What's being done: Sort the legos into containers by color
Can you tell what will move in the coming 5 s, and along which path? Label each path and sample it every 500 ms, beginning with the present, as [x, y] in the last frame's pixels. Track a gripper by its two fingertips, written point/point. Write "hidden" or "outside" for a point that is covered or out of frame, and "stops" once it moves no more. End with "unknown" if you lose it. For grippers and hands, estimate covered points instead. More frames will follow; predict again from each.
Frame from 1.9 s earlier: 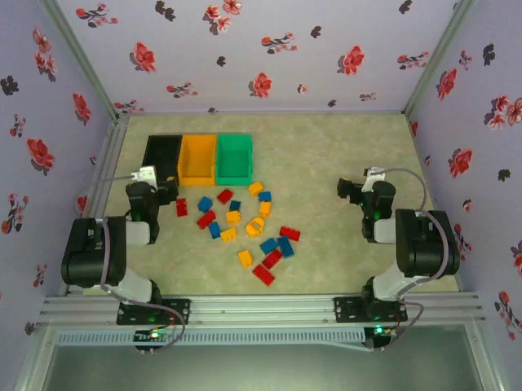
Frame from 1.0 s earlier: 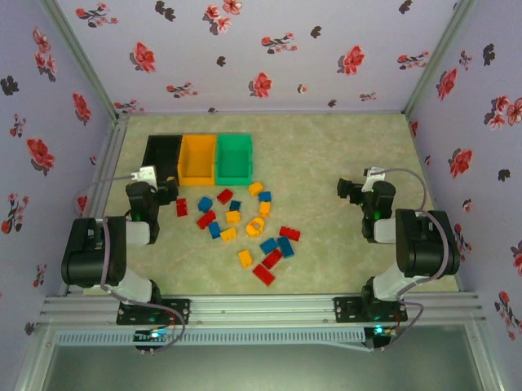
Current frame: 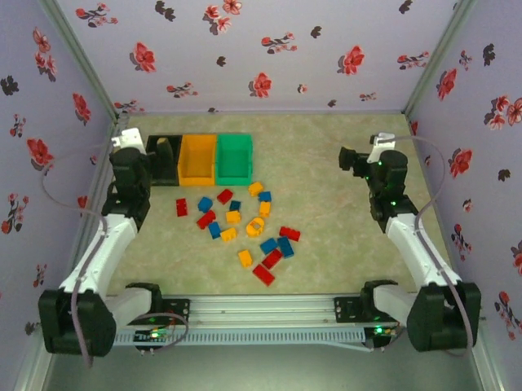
yellow rounded lego piece: [255, 226] [255, 226] [255, 226] hidden [255, 226] [255, 226] [248, 220] [211, 188] [167, 162] [159, 157] [167, 155]
robot's left gripper: [128, 149]/[160, 141] [154, 168]/[187, 162] [205, 204]/[234, 211] [239, 220]/[260, 235] [250, 218]/[267, 232] [251, 220]/[264, 230] [253, 224]/[260, 229] [233, 197]/[243, 202] [163, 156]/[175, 155] [153, 152]/[163, 150] [150, 147]/[170, 142]
robot's right gripper: [348, 148]/[378, 150] [310, 161]/[340, 161] [293, 178]/[317, 180] [293, 179]/[317, 180] [300, 182]/[324, 184] [305, 180]/[329, 183] [306, 181]/[331, 184] [309, 181]/[333, 183] [308, 184]/[332, 186] [298, 191]/[321, 191] [287, 195]/[311, 193]

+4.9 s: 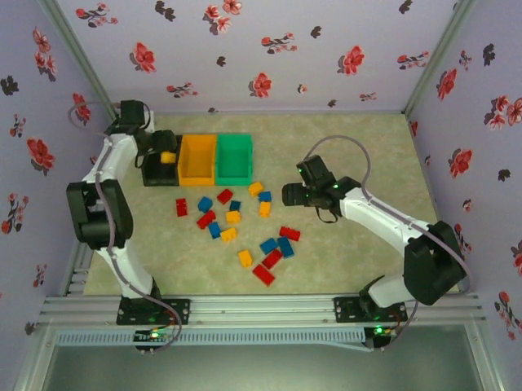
blue lego brick: [214, 230] [214, 230] [214, 230] hidden hidden hidden hidden hidden hidden hidden [196, 156]
robot's left gripper: [151, 147]/[171, 143] [164, 153]/[187, 151] [164, 164]/[189, 162] [156, 169]/[182, 166] [155, 170]/[181, 167] [155, 171]/[181, 168] [154, 169]/[180, 166] [151, 170]/[177, 166] [148, 175]/[174, 172] [148, 182]/[174, 177] [151, 203]/[174, 195]
robot's right gripper: [289, 195]/[312, 194] [277, 206]/[299, 201] [236, 217]/[255, 208] [214, 221]/[232, 213] [207, 231]/[221, 223] [212, 232]/[222, 226] [216, 223]/[223, 219] [220, 178]/[228, 174] [206, 149]/[214, 146] [196, 144]/[213, 139] [229, 157]/[251, 150]

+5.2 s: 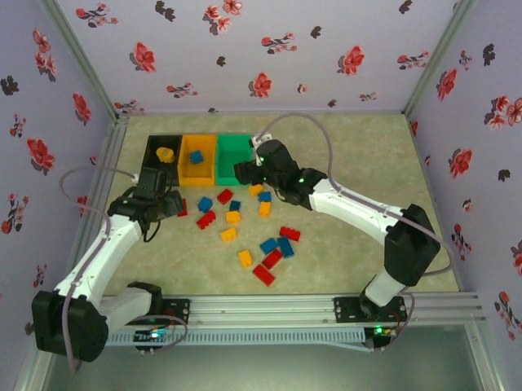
red lego brick: [181, 207] [181, 207] hidden [181, 207] hidden hidden hidden hidden [237, 156] stops
robot's left gripper: [152, 210]/[175, 201] [166, 209]/[185, 203] [172, 211]/[188, 208] [177, 207]/[185, 206] [178, 192]/[187, 190] [198, 160]/[207, 160] [218, 151]/[226, 151] [218, 146]/[235, 145] [206, 157]/[224, 156] [203, 180]/[222, 181] [198, 182]/[217, 183]
robot's right gripper: [240, 165]/[262, 158] [250, 177]/[270, 172] [252, 180]/[270, 176] [251, 182]/[269, 178] [258, 183]/[275, 179] [265, 184]/[282, 180] [273, 187]/[291, 185] [274, 188]/[291, 185] [270, 193]/[287, 190] [262, 194]/[279, 190] [278, 226]/[296, 221]

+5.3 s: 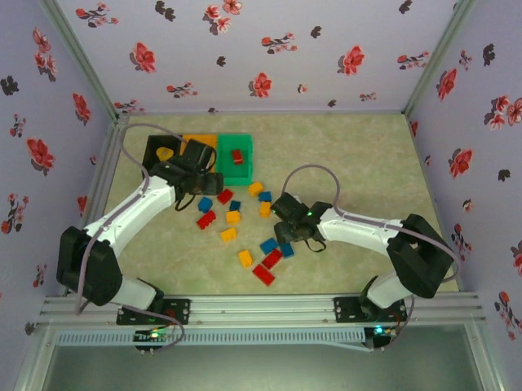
long red lego brick: hidden [290, 234] [288, 229] hidden hidden [236, 173] stops
robot's left gripper: [198, 183]/[217, 183] [198, 183]/[217, 183] [198, 183]/[217, 183] [201, 186]/[220, 187] [199, 186]/[218, 186] [199, 192]/[219, 192] [212, 215]/[231, 215] [221, 217]/[241, 216] [226, 215]/[242, 213] [228, 216]/[240, 215] [219, 196]/[230, 195]
robot's right gripper: [284, 233]/[302, 227] [286, 231]/[300, 227] [288, 226]/[294, 224] [262, 186]/[267, 185] [231, 144]/[241, 143] [244, 150]/[265, 148] [264, 168]/[286, 167] [266, 168]/[288, 168] stops

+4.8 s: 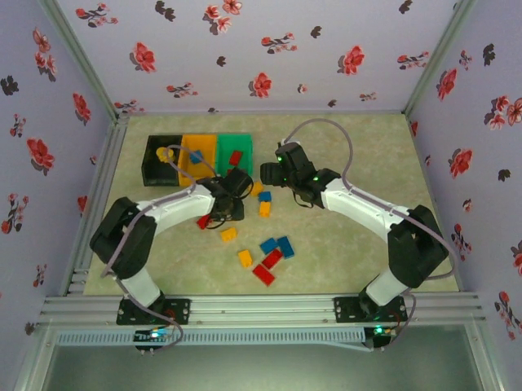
square yellow lego brick: [230, 214] hidden [166, 162] [166, 169] [167, 168] hidden hidden hidden hidden hidden hidden
robot's left gripper: [225, 214]/[237, 213] [187, 174]/[198, 171] [152, 158]/[163, 154] [151, 157]/[168, 152] [164, 160]/[182, 154] [165, 169]/[184, 163] stops
robot's right gripper: [268, 169]/[290, 169] [271, 173]/[293, 172] [277, 181]/[299, 179] [275, 183]/[297, 181] [257, 199]/[278, 194] [231, 206]/[252, 201] [228, 211]/[246, 207] [228, 208]/[241, 205] [232, 207]/[240, 204] [231, 199]/[240, 196] [215, 170]/[223, 168]

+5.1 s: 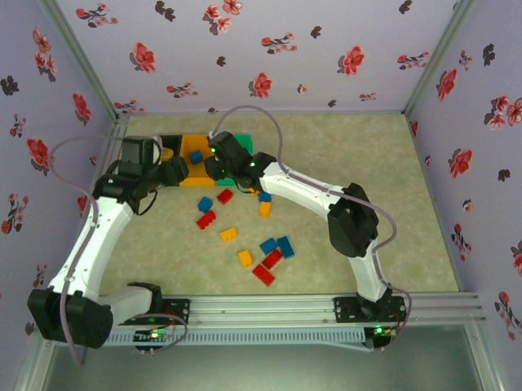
robot's left gripper: [162, 173]/[182, 166] [165, 186]/[186, 180] [168, 188]/[189, 182] [188, 212]/[208, 207] [206, 237]/[225, 228] [218, 231]/[238, 221] [220, 237]/[239, 228] [223, 235]/[236, 230] [219, 206]/[234, 204] [163, 166]/[177, 161] [145, 160]/[157, 154]
robot's right gripper: [211, 164]/[220, 162] [198, 150]/[209, 147] [208, 153]/[228, 149] [233, 159]/[255, 154] [243, 173]/[264, 168] [246, 175]/[269, 170] [247, 177]/[269, 172] [247, 176]/[270, 171] [254, 176]/[277, 172] [260, 182]/[283, 180] [258, 186]/[280, 184]

